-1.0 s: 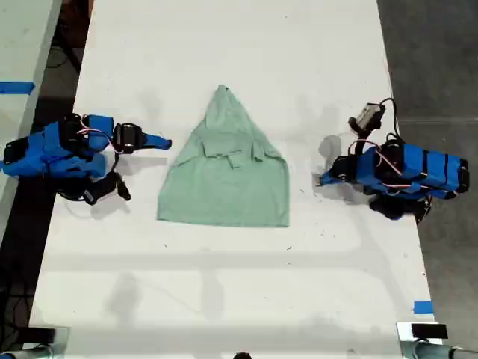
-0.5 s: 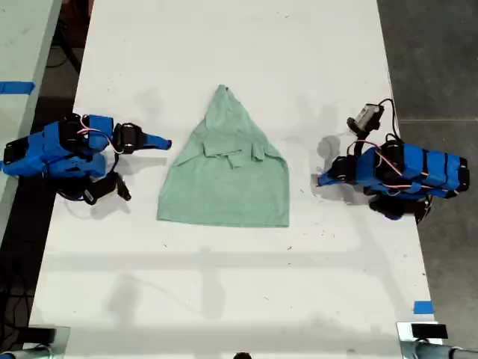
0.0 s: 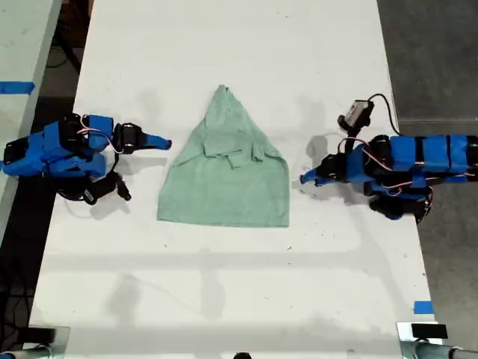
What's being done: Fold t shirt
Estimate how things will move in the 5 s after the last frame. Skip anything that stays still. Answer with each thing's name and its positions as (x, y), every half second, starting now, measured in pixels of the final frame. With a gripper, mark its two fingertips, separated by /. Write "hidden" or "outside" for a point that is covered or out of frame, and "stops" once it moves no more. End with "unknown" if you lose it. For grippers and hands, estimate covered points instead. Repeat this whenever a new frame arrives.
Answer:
green t-shirt: (225, 171) (225, 171) (226, 171) (215, 170) stops
robot's right gripper: (313, 181)/(322, 184) (289, 181)/(299, 184) (273, 174)/(275, 174) (228, 175)/(238, 174) (260, 172)/(260, 172) (319, 182)/(319, 182) stops

